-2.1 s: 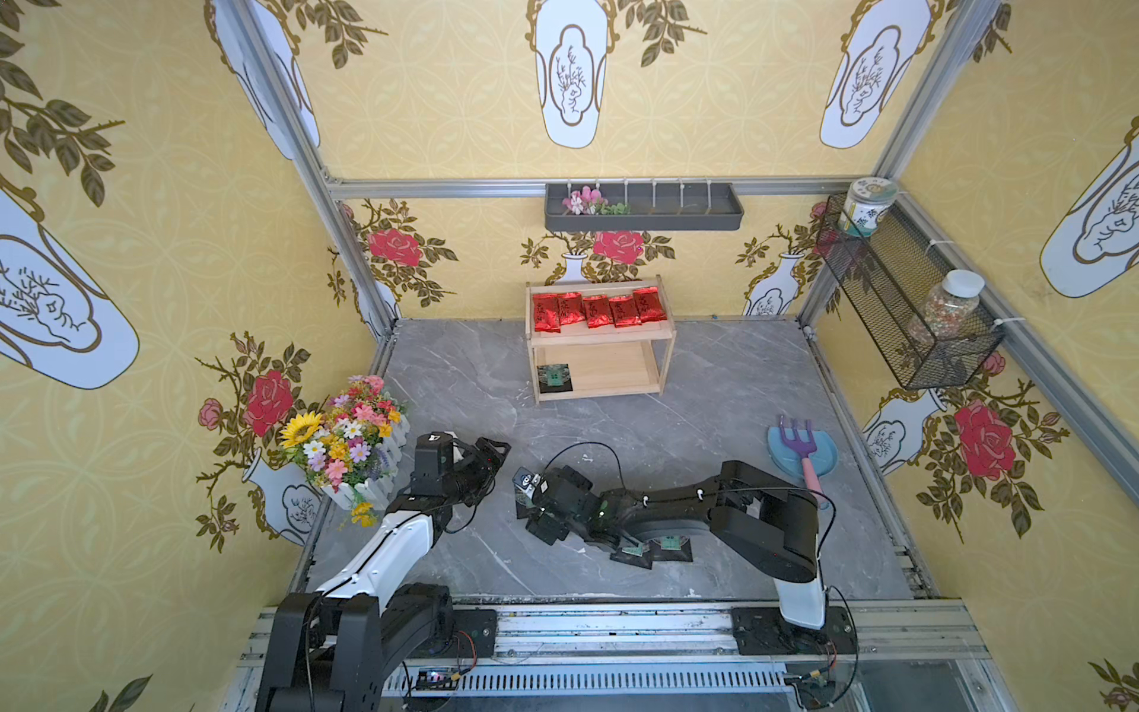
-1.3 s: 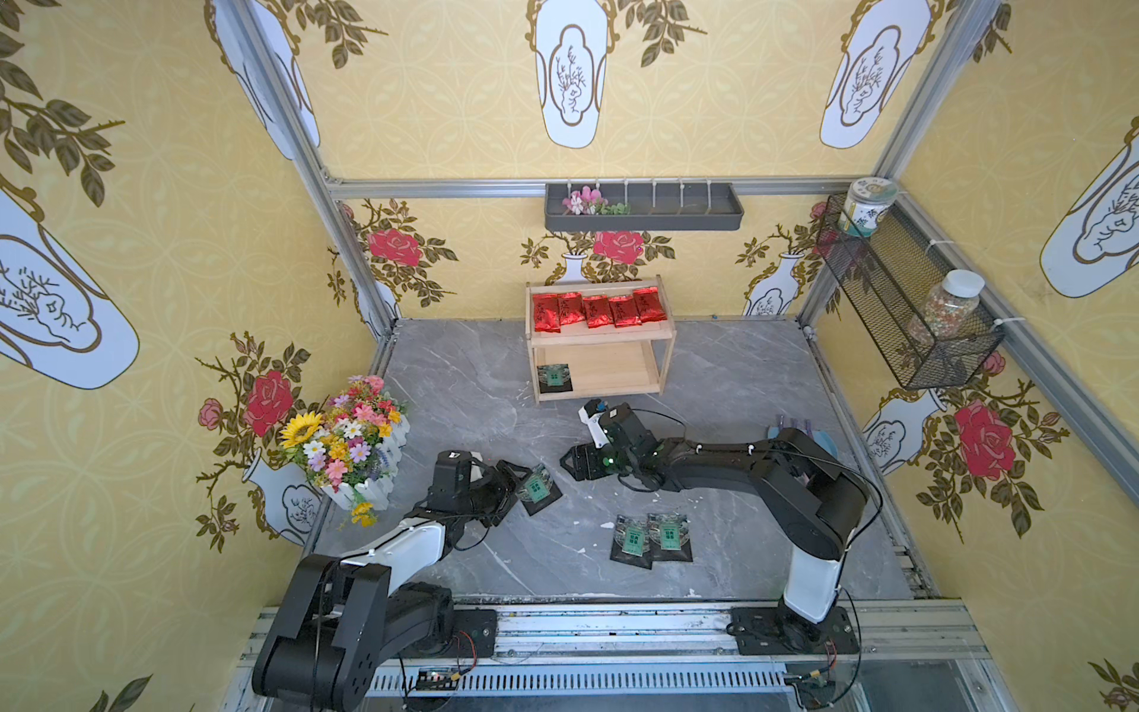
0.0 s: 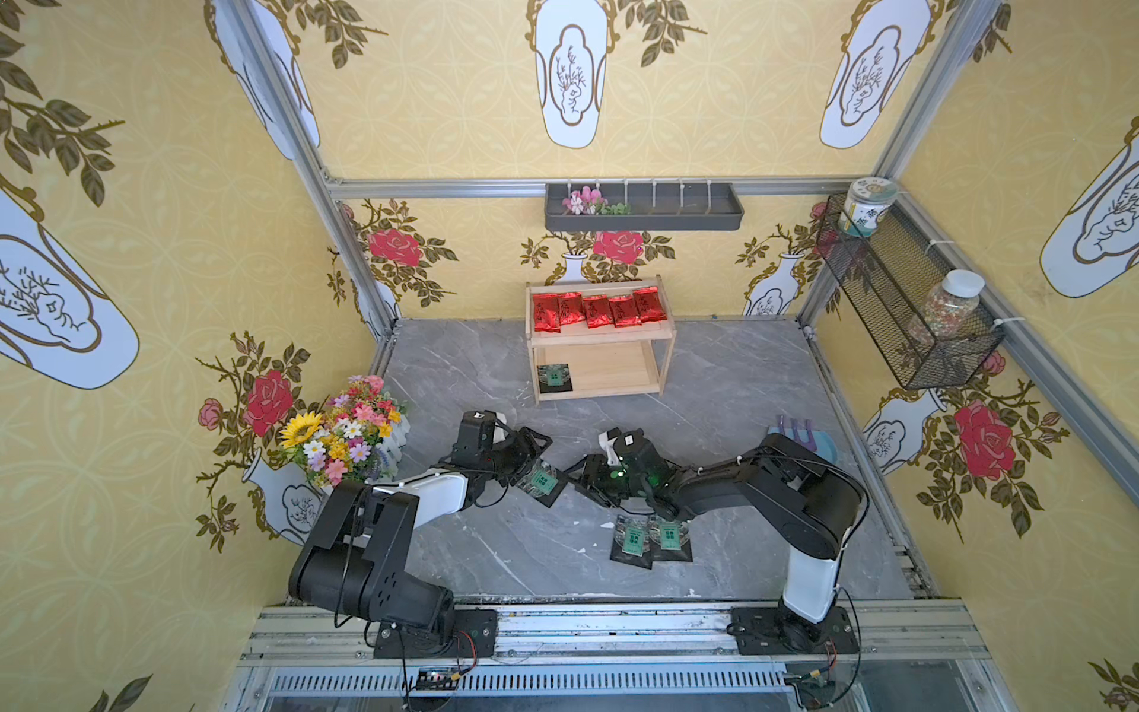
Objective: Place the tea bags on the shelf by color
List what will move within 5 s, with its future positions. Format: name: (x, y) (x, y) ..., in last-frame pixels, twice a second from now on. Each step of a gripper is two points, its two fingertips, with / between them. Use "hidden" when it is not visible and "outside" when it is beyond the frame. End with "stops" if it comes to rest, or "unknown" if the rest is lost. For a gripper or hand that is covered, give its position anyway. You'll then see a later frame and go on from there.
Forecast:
green tea bag: (543, 482) (543, 479) (545, 479) (545, 477) (562, 429) (577, 381) stops
robot's left gripper: (534, 461)/(550, 441) (530, 470)/(546, 450) (530, 469)/(547, 449) (529, 449)/(545, 430) (513, 424)/(528, 404) stops
robot's right gripper: (563, 475)/(576, 486) (561, 476)/(572, 488) (558, 481)/(560, 483) (559, 478)/(560, 479) (576, 433)/(576, 434) (585, 388)/(586, 389) (591, 375)/(591, 376) (586, 373)/(587, 375) (583, 375)/(585, 380) stops

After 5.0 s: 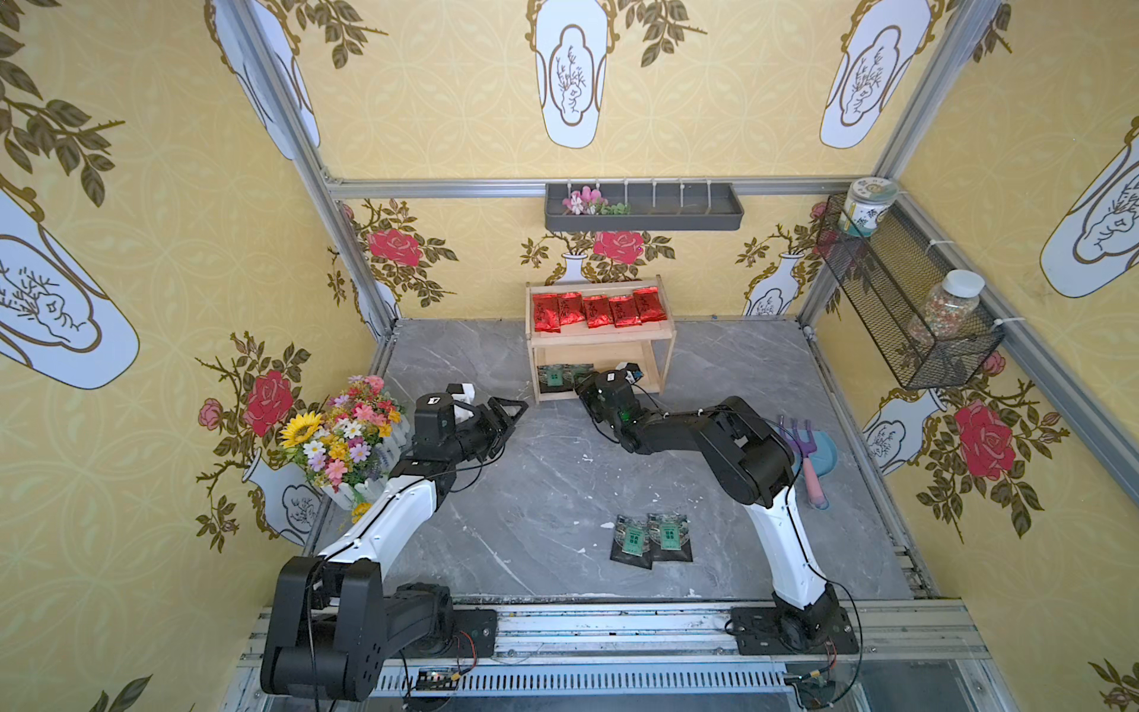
green tea bag: (632, 541) (632, 541) (632, 541) (632, 541) (632, 541) (632, 541) (632, 541) (629, 539) (617, 531) (609, 524) (610, 518)
robot's left gripper: (514, 426)/(526, 405) (512, 424)/(524, 403) (513, 425)/(524, 404) (521, 431)/(534, 411) (563, 465)/(584, 453) (585, 486)/(607, 479) (585, 490)/(607, 482) (583, 492)/(605, 485) (580, 506)/(601, 499) (591, 512)/(601, 508) (597, 509)/(599, 508)
robot's right gripper: (577, 375)/(585, 388) (575, 375)/(585, 389) (575, 378)/(587, 392) (571, 400)/(589, 409) (613, 491)/(635, 487) (625, 527)/(643, 521) (622, 540)/(640, 535) (627, 549)/(646, 544) (611, 532)/(628, 529) (605, 525)/(620, 522) (608, 506)/(631, 502)

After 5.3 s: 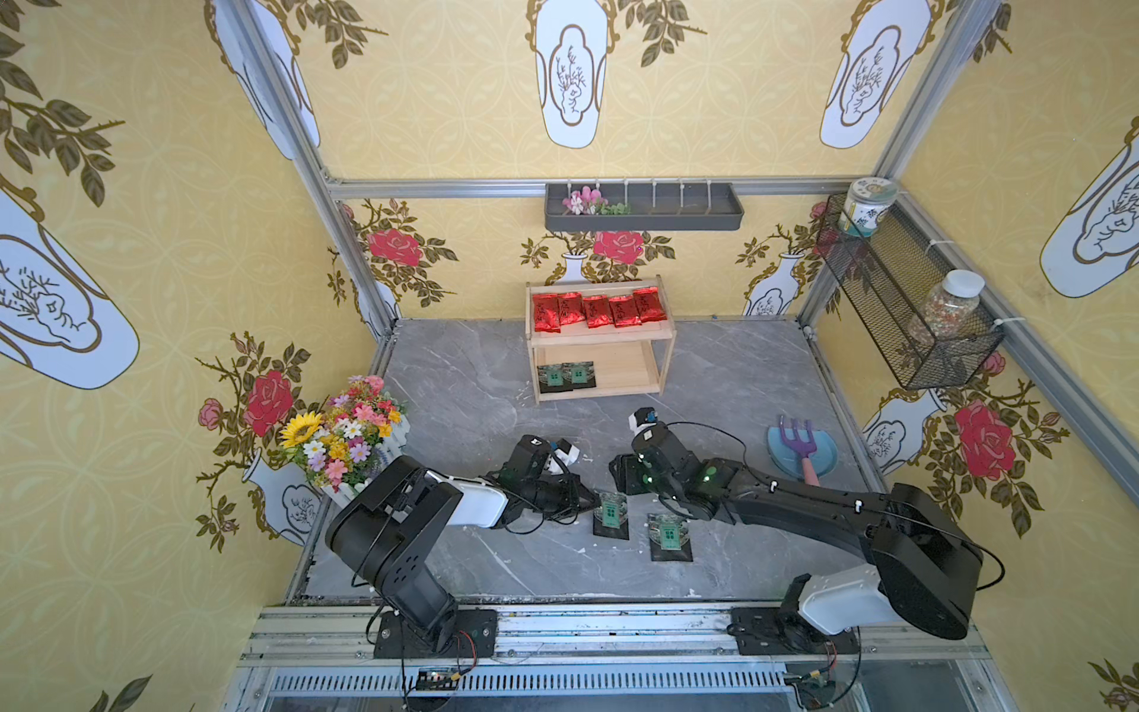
green tea bag: (610, 514) (608, 491) (605, 455) (604, 440) (603, 434) (602, 425) (602, 415) (602, 394) (602, 373) stops
robot's left gripper: (598, 505)/(601, 504) (597, 483)/(599, 483) (591, 447)/(592, 446) (592, 435)/(593, 434) (591, 432)/(592, 431) (591, 433)/(593, 430) (580, 423)/(586, 415) (570, 419)/(578, 409) stops
robot's right gripper: (611, 466)/(635, 464) (615, 450)/(628, 455) (623, 456)/(632, 468) (614, 452)/(616, 461) (615, 447)/(615, 452) (616, 442)/(616, 443) (612, 425)/(612, 425) (611, 396)/(611, 397) (607, 378)/(607, 378) stops

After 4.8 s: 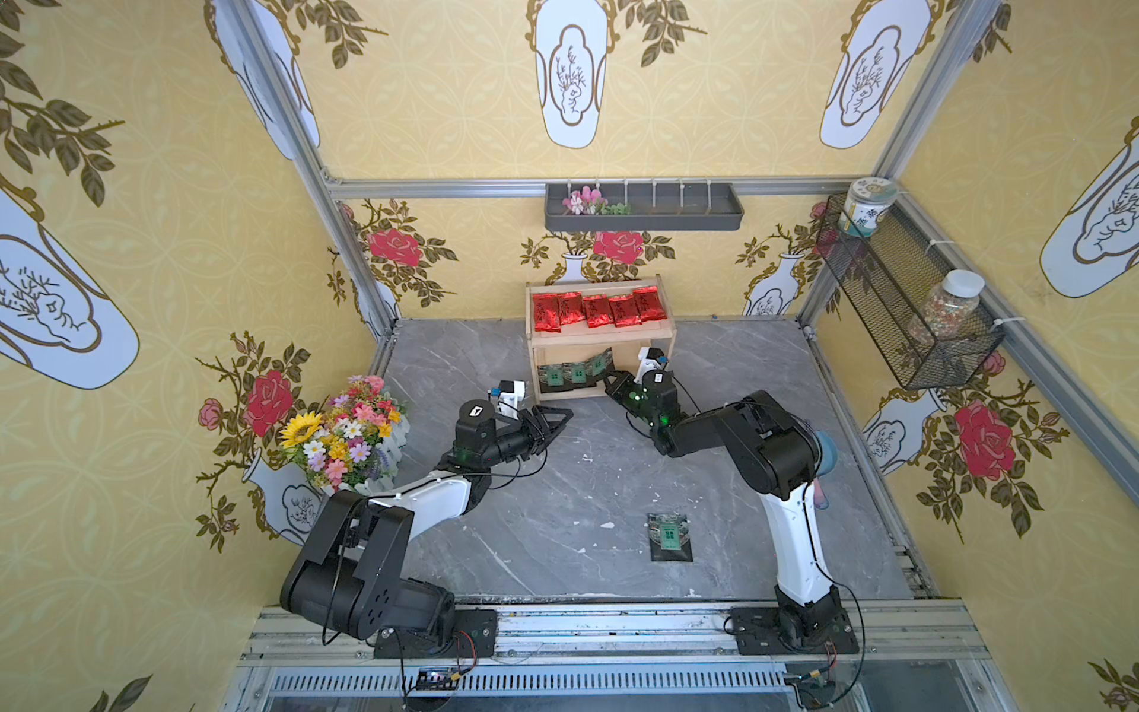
green tea bag: (669, 538) (669, 538) (669, 538) (669, 538) (669, 538) (669, 538) (669, 538) (669, 538) (669, 538) (663, 533) (627, 510)
robot's left gripper: (564, 424)/(572, 413) (564, 424)/(571, 413) (563, 423)/(571, 412) (563, 423)/(570, 412) (563, 422)/(570, 412) (561, 424)/(569, 413) (558, 423)/(568, 411) (562, 434)/(573, 423) (582, 458)/(597, 448) (584, 465)/(599, 455) (581, 475)/(597, 465)
robot's right gripper: (603, 370)/(605, 371) (603, 370)/(604, 371) (602, 369)/(609, 377) (603, 368)/(612, 378) (600, 376)/(610, 386) (594, 371)/(609, 382) (595, 384)/(617, 394) (602, 415)/(628, 418) (657, 510)/(688, 508) (660, 544)/(684, 543) (616, 514)/(635, 514)

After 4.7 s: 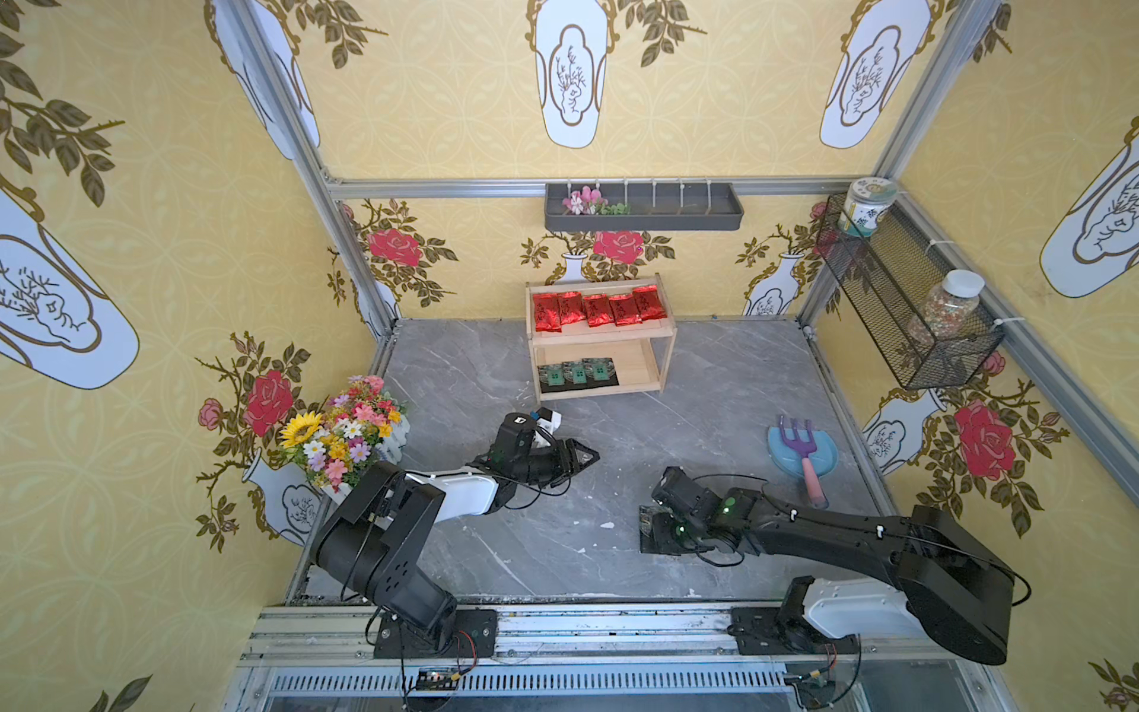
green tea bag: (660, 530) (605, 497) (607, 497) (606, 497) (605, 498) (603, 496) (605, 480) (602, 465) (600, 451) (600, 437) (600, 427)
robot's left gripper: (583, 467)/(598, 457) (578, 480)/(593, 470) (578, 484)/(590, 476) (580, 487)/(590, 480) (586, 485)/(590, 481) (588, 482)/(589, 481) (591, 464)/(592, 463) (588, 447)/(589, 447) (583, 439)/(584, 438) (584, 422)/(584, 421) (583, 417)/(583, 416)
robot's right gripper: (651, 540)/(672, 539) (599, 502)/(617, 501) (609, 490)/(624, 491) (612, 485)/(623, 487) (606, 482)/(617, 484) (609, 480)/(620, 483) (610, 446)/(622, 449) (609, 421)/(620, 426) (624, 432)/(632, 445) (617, 432)/(623, 450) (616, 429)/(618, 440)

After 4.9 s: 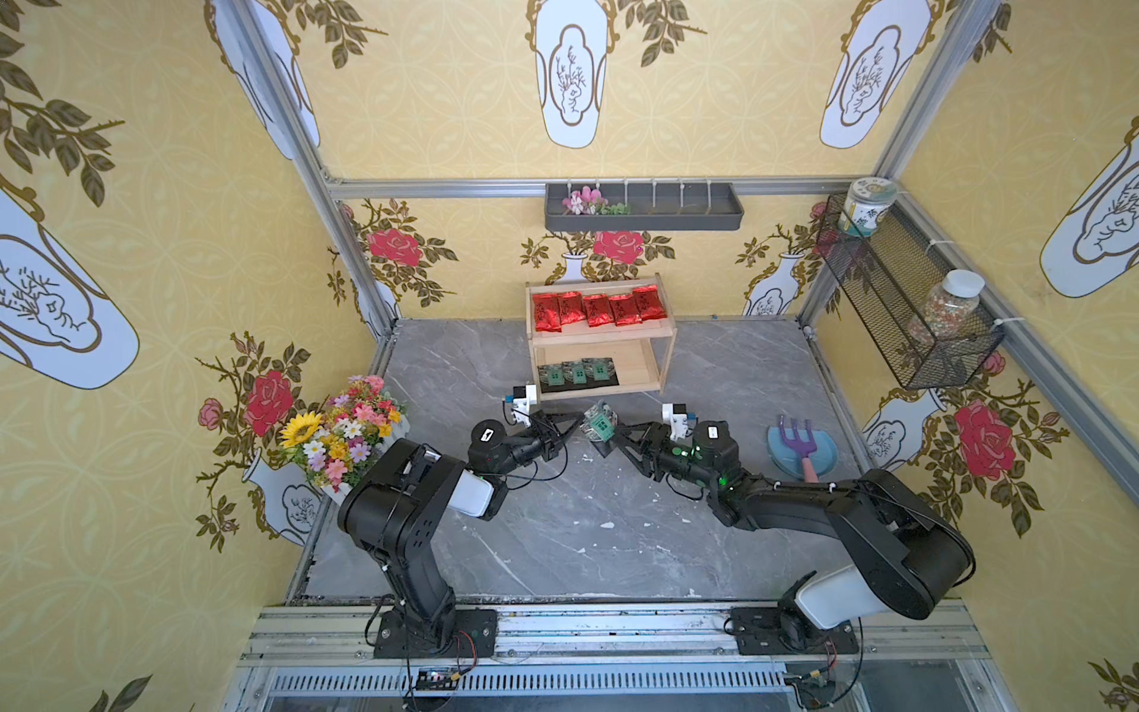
green tea bag: (600, 427) (602, 427) (603, 426) (609, 400) (626, 382) (631, 372) stops
robot's left gripper: (583, 417)/(583, 416) (583, 416)/(584, 416) (583, 418)/(584, 414) (566, 416)/(567, 407) (567, 425)/(569, 415) stops
robot's right gripper: (615, 430)/(618, 443) (616, 431)/(617, 436) (617, 432)/(617, 433) (620, 401)/(620, 402) (638, 387)/(638, 388) (640, 376)/(640, 376) (641, 373)/(641, 374) (639, 371)/(639, 372) stops

